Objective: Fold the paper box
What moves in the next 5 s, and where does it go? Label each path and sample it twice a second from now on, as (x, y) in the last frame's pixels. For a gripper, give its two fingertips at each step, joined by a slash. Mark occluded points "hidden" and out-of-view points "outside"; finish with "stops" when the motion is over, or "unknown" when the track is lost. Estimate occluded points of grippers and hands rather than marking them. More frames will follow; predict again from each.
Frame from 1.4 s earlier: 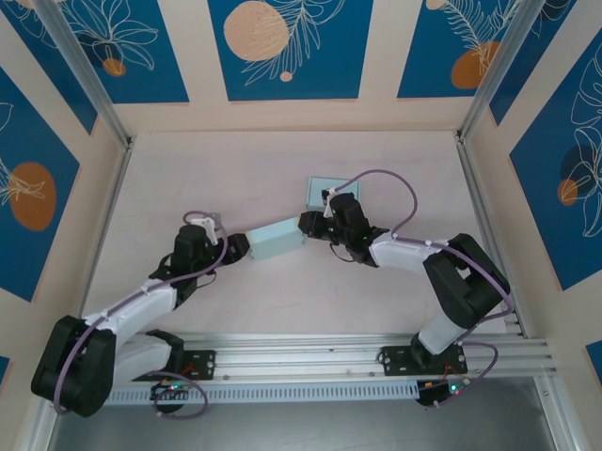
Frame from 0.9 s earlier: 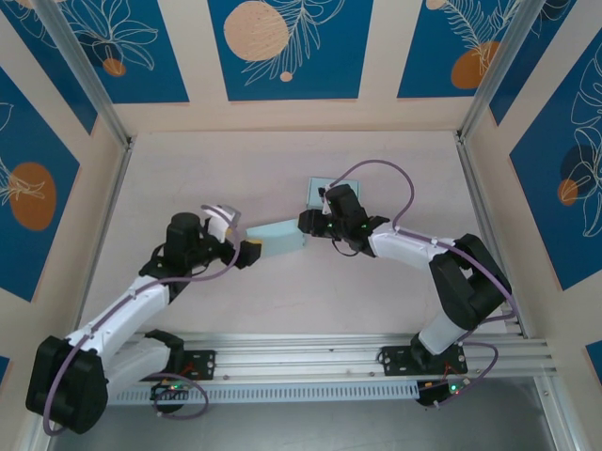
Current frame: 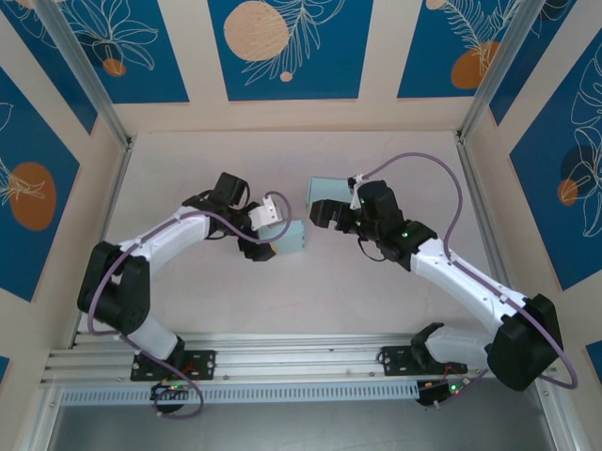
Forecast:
light blue paper box: (277, 239) (277, 236) (268, 214) (276, 198) (273, 199) stops
robot's left gripper: (268, 224)/(275, 252) (270, 229)/(273, 242) (259, 204)/(263, 217) (270, 192)/(271, 205) (256, 191)/(261, 220) (227, 195)/(248, 222) (176, 220)/(210, 228) (170, 224)/(204, 225) (180, 219)/(213, 221) stops
robot's right gripper: (315, 209)/(344, 212) (333, 219)/(363, 224) (341, 222)/(372, 229) (352, 226)/(382, 234) (355, 226)/(385, 235) (359, 225)/(390, 234) (372, 216)/(406, 223) (381, 209)/(415, 212) (382, 210)/(415, 211) (371, 214)/(403, 209) (380, 209)/(410, 207)

